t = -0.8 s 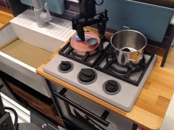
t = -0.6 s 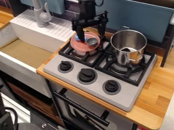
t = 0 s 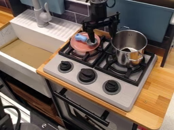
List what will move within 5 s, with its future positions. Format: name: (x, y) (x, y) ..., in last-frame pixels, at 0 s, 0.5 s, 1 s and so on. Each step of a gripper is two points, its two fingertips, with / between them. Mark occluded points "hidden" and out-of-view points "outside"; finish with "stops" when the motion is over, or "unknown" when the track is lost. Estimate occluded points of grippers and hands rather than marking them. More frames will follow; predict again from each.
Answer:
stainless steel pot: (129, 48) (129, 48) (129, 48) (129, 48) (129, 47) (127, 50) (116, 54) (108, 58) (104, 61) (103, 61) (106, 61)
black robot gripper: (93, 43)/(113, 37) (98, 41)/(119, 36) (102, 46)/(124, 43) (106, 50)/(126, 48) (110, 50)/(118, 49) (108, 52)/(112, 51) (96, 55)/(101, 54) (88, 59)/(93, 58) (85, 61)/(89, 61) (84, 61)/(88, 60) (87, 63)/(91, 62)

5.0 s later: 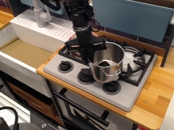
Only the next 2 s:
black robot gripper: (87, 63)/(91, 62) (83, 64)/(97, 62) (80, 60)/(101, 57) (79, 47)/(99, 42) (78, 35)/(98, 28)

